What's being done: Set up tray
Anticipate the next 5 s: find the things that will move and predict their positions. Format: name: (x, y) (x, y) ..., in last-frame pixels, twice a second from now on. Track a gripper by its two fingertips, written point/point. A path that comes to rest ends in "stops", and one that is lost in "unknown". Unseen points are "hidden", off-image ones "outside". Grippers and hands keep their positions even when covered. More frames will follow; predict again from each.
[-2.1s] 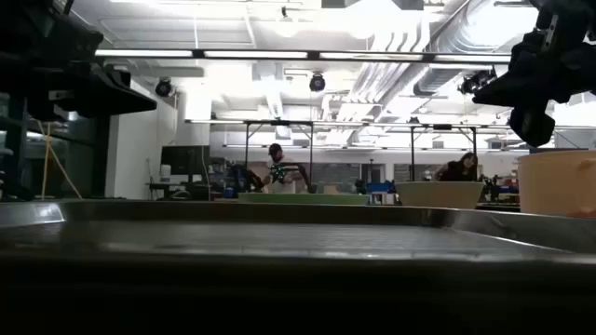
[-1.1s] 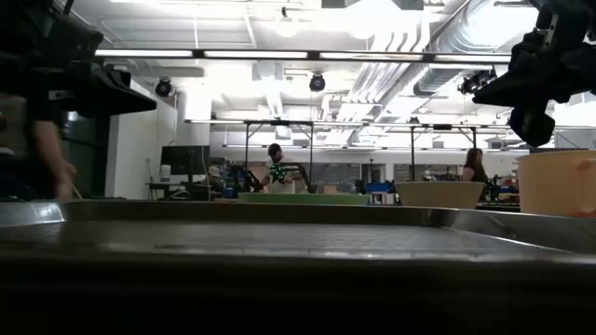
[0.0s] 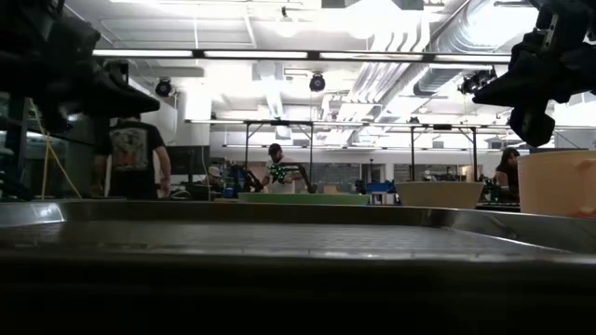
orange mug: (570, 186) (570, 186) (570, 186) (570, 186) (570, 186) (570, 186) (570, 186) (570, 186) (556, 178) (533, 165) (497, 118)
robot's right gripper: (474, 100)/(474, 100) (474, 100)/(474, 100) (473, 100)/(473, 100) (466, 98)/(466, 98) (476, 46)/(476, 46) (508, 39)/(508, 39) (529, 93)/(530, 94) (525, 148)/(544, 151) (541, 182)/(559, 184) (515, 144)/(515, 144) (480, 65)/(480, 65)

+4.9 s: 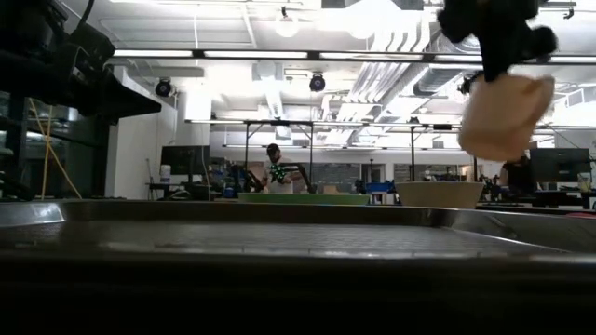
orange mug: (504, 117) (468, 121) (414, 181) (419, 181) (417, 181) (414, 183) stops
robot's right gripper: (490, 81)/(490, 81) (476, 78)/(476, 78) (413, 144)/(413, 144) (419, 143)/(419, 143) (410, 146)/(410, 146) (407, 153)/(407, 153) (395, 103)/(401, 113) (317, 88)/(326, 98) (319, 153)/(318, 154) (321, 187)/(318, 186) (316, 206)/(315, 203)

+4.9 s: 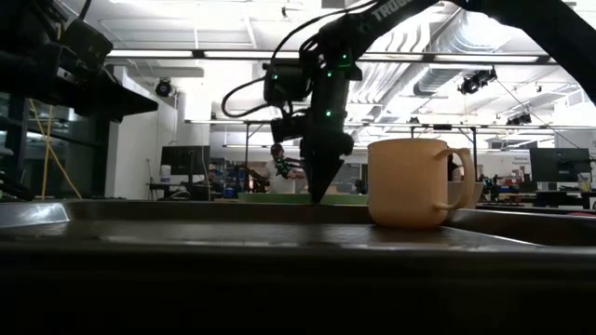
green plate: (304, 200) (304, 200) (311, 184) (272, 86) (309, 33) (317, 39) (358, 88) (385, 107) (402, 108) (419, 108) (419, 163)
robot's right gripper: (316, 204)/(314, 202) (314, 205)/(314, 204) (305, 168)/(305, 168) (267, 19)/(267, 19) outside outside outside (352, 15)/(352, 16) (397, 6)/(397, 7) (375, 21)/(376, 21) outside/(374, 26)

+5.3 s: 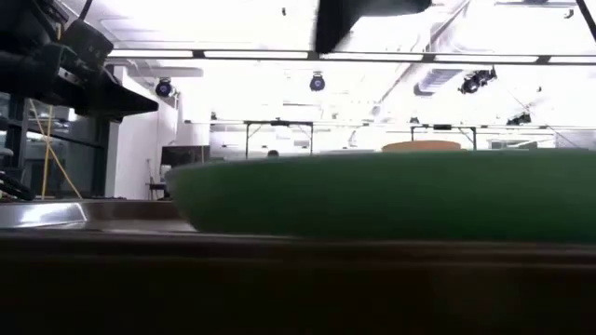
beige bowl: hidden hidden hidden hidden hidden hidden (376, 58) (375, 2) (468, 58) (485, 88) (495, 98)
robot's right gripper: (295, 3)/(315, 41) (338, 17)/(343, 20) (386, 111)/(397, 111) (413, 185)/(428, 185) (432, 204)/(442, 202) (425, 180)/(425, 180) (370, 23)/(370, 23) outside outside (481, 27)/(481, 27) (513, 47)/(512, 47)

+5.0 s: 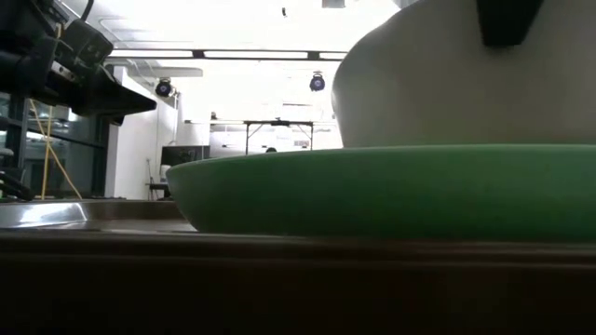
beige bowl: (495, 98) (490, 125) stops
robot's right gripper: (513, 47)/(512, 47) (506, 11)/(490, 58) outside outside outside outside outside outside (581, 229)/outside outside outside

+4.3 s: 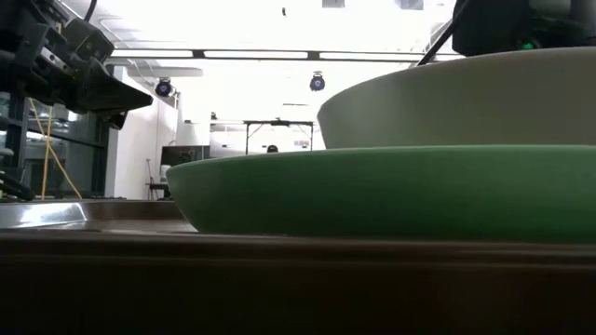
beige bowl: (490, 123) (489, 122) (488, 122) (485, 121) (480, 119) stops
red cloth napkin: hidden hidden hidden hidden hidden hidden (545, 26) (399, 15) (220, 21) (82, 66) (84, 106)
robot's right gripper: (589, 237)/outside outside outside outside outside outside outside outside outside outside (109, 44)/(109, 44)

